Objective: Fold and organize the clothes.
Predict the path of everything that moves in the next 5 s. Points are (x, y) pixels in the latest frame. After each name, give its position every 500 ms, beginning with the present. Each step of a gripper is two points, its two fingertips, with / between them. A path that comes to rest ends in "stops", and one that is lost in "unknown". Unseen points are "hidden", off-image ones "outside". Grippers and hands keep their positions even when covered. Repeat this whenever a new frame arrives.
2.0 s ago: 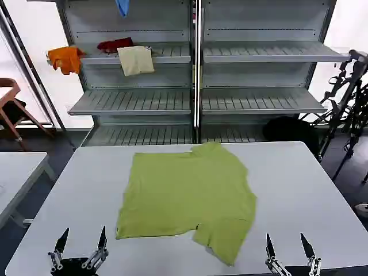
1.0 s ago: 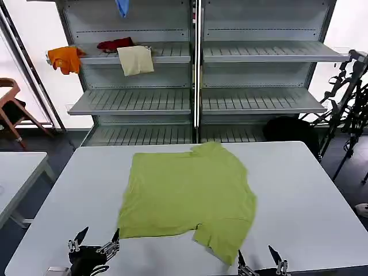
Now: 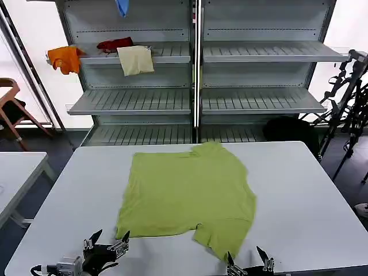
green T-shirt: (191, 196) (191, 196) (191, 195) (191, 194) (192, 191) (192, 183) (191, 181) stops
robot's left gripper: (104, 230)/(128, 231) (108, 231)/(127, 231) (121, 235)/(121, 235) (121, 228)/(121, 228) (122, 214)/(122, 214) (128, 196)/(128, 196) (126, 183)/(126, 183) (129, 187)/(129, 187) (128, 186)/(128, 186) (128, 189)/(128, 189) (115, 189)/(136, 189)
robot's right gripper: (232, 248)/(256, 243) (228, 249)/(249, 245) (237, 248)/(240, 248) (239, 239)/(239, 239) (242, 221)/(242, 221) (242, 195)/(242, 195) (242, 179)/(242, 179) (245, 179)/(245, 179) (242, 177)/(242, 177) (239, 183)/(246, 180) (237, 189)/(257, 184)

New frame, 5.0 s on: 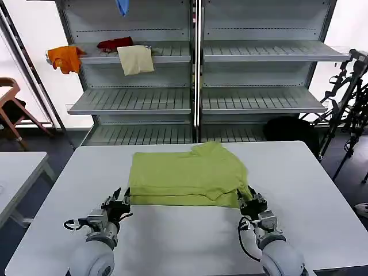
green T-shirt: (191, 178) (191, 178) (191, 178) (191, 178) (191, 179) (189, 184) (187, 190) (183, 206) (181, 219) stops
robot's left gripper: (115, 189)/(136, 189) (116, 193)/(137, 193) (117, 194)/(135, 193) (127, 200)/(128, 200) (129, 200)/(129, 200) (127, 199)/(127, 199) (116, 208)/(116, 208) (106, 230)/(106, 230) (86, 249)/(114, 248) (84, 242)/(112, 241) (101, 210)/(127, 211)
robot's right gripper: (237, 189)/(257, 184) (241, 196)/(261, 193) (239, 200)/(259, 196) (241, 200)/(250, 198) (247, 198)/(247, 198) (249, 201)/(249, 201) (251, 212)/(251, 212) (251, 228)/(251, 228) (239, 247)/(262, 240) (244, 240)/(268, 233) (242, 197)/(264, 192)

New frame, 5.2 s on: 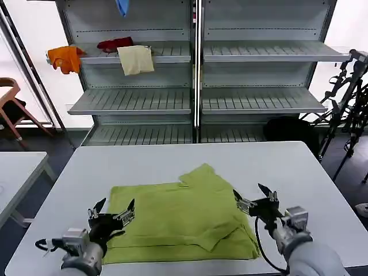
green T-shirt: (181, 221) (181, 221) (181, 221) (181, 221) (181, 221) (180, 220) (179, 217) (179, 218) (179, 223) (178, 227) (179, 229)
robot's left gripper: (108, 199)/(132, 200) (111, 184)/(132, 184) (106, 183)/(126, 182) (109, 187)/(121, 186) (115, 190)/(115, 190) (114, 187)/(114, 187) (111, 183)/(111, 183) (111, 186)/(111, 186) (112, 195)/(112, 195) (110, 207)/(110, 207) (107, 213)/(107, 213)
robot's right gripper: (237, 183)/(257, 178) (219, 163)/(237, 159) (206, 165)/(222, 160) (203, 168)/(217, 163) (209, 168)/(209, 168) (210, 164)/(210, 164) (213, 163)/(213, 163) (221, 167)/(221, 167) (224, 180)/(224, 180) (228, 197)/(228, 197) (231, 211)/(231, 211)

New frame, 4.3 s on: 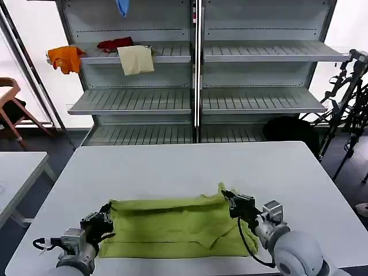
robot's left gripper: (110, 203)/(110, 203) (109, 211)/(109, 211) (105, 214)/(105, 214) (107, 218)/(107, 218) (108, 221)/(109, 222) (94, 223)/(119, 224) (92, 225)/(117, 226) (99, 225)/(123, 221) (99, 224)/(122, 218) (113, 225)/(113, 225) (120, 227)/(120, 227)
robot's right gripper: (226, 190)/(226, 190) (231, 206)/(231, 206) (231, 217)/(231, 217) (233, 221)/(233, 221) (235, 223)/(236, 222) (231, 223)/(251, 219) (243, 212)/(265, 209) (254, 203)/(278, 200) (271, 199)/(295, 196) (277, 197)/(301, 194) (279, 195)/(304, 193)

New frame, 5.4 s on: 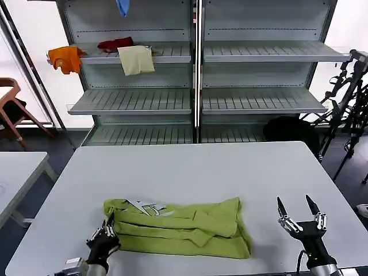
green T-shirt: (178, 228) (136, 223) (120, 220) (124, 220) (134, 221) (137, 222) stops
robot's left gripper: (114, 216)/(114, 216) (75, 201)/(75, 201) (39, 200)/(39, 200) (90, 189)/(90, 189) (132, 199)/(132, 199) (152, 205)/(152, 205) (147, 204)/(170, 207) (150, 199)/(173, 204) (136, 196)/(160, 199) (102, 208)/(124, 208) (101, 213)/(122, 212)

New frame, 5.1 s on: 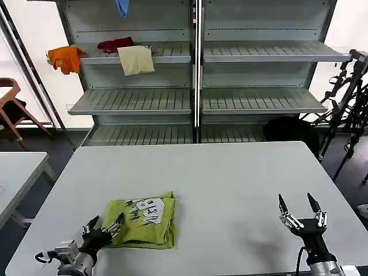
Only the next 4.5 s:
green T-shirt: (139, 223) (139, 223) (141, 222) (112, 212) (60, 185) (93, 200) (122, 200) (144, 203) stops
robot's left gripper: (101, 215)/(122, 213) (114, 216)/(114, 216) (116, 214)/(116, 214) (94, 199)/(94, 199) (55, 166)/(55, 166) (114, 190)/(114, 190) (130, 179)/(151, 188) (133, 163)/(156, 171) (113, 169)/(139, 175) (109, 177)/(136, 183)
robot's right gripper: (284, 193)/(309, 191) (284, 193)/(309, 192) (283, 192)/(307, 191) (280, 189)/(305, 188) (280, 188)/(304, 186) (278, 189)/(303, 187) (273, 188)/(297, 186) (260, 186)/(283, 183) (215, 189)/(235, 187) (178, 202)/(198, 198)

